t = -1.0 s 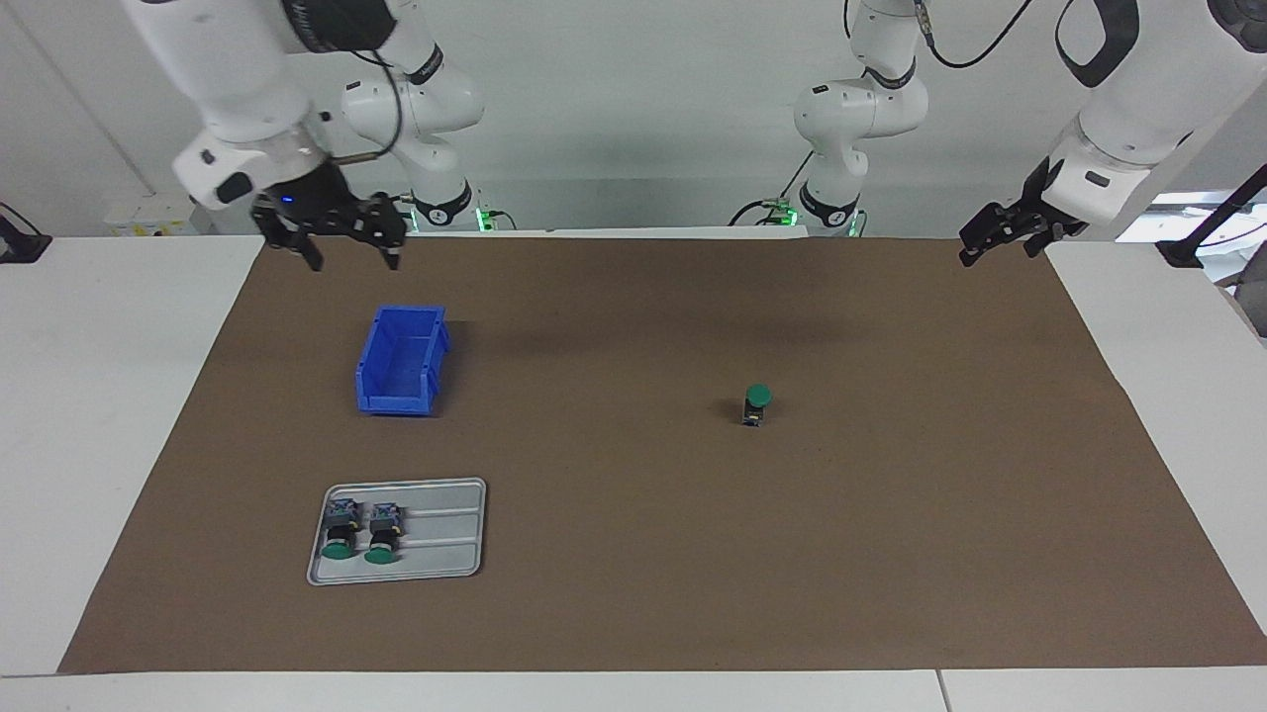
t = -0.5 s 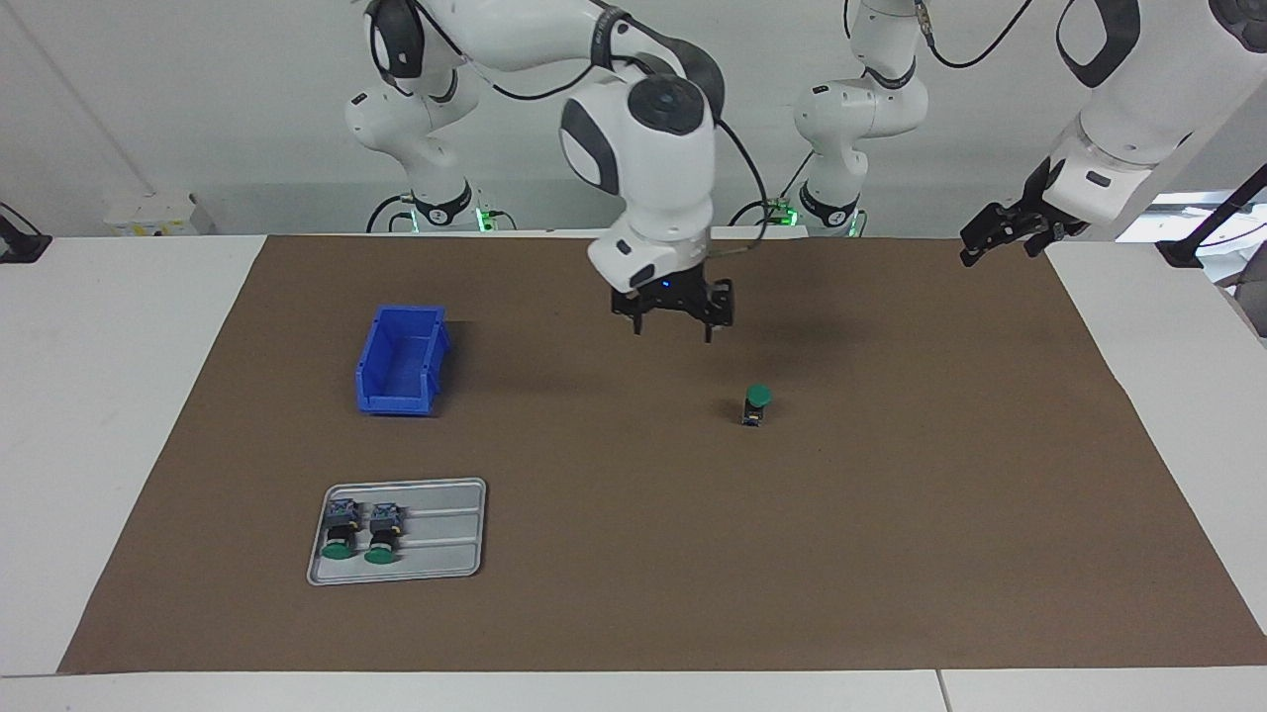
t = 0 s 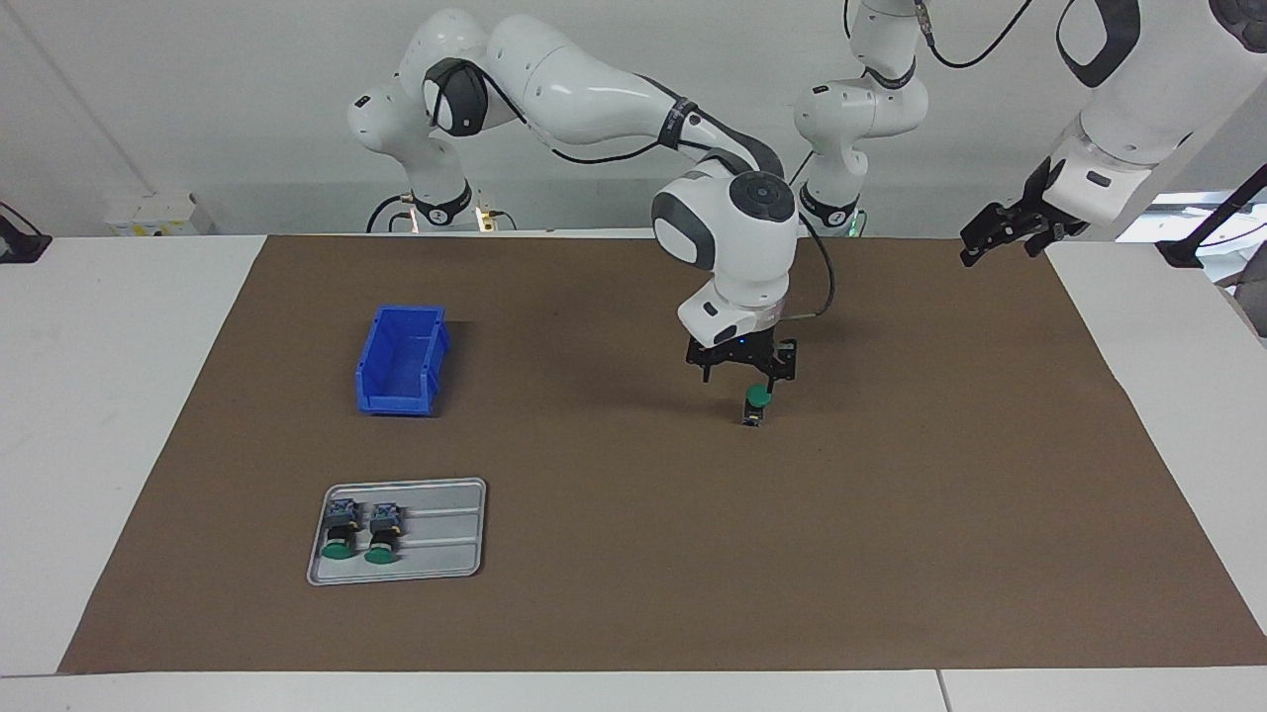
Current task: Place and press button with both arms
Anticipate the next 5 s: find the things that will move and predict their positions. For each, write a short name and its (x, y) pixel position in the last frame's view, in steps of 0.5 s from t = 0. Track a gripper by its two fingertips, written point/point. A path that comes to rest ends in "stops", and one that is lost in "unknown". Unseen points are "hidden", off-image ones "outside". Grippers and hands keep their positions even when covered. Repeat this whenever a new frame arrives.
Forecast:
green push button: (756, 405) (756, 405) (756, 405) (651, 392) (520, 376) (389, 359) (372, 360) (384, 366) (393, 371) (402, 375) (408, 378)
robot's right gripper: (709, 380)/(766, 390) (724, 402)/(779, 410) (734, 408)/(775, 413) (737, 413)/(758, 414) (538, 394)/(562, 392) (362, 363)/(384, 358) (372, 367)/(393, 363) (380, 367)/(400, 364) (357, 365)/(406, 357) (292, 305)/(359, 295) (214, 255)/(290, 250)

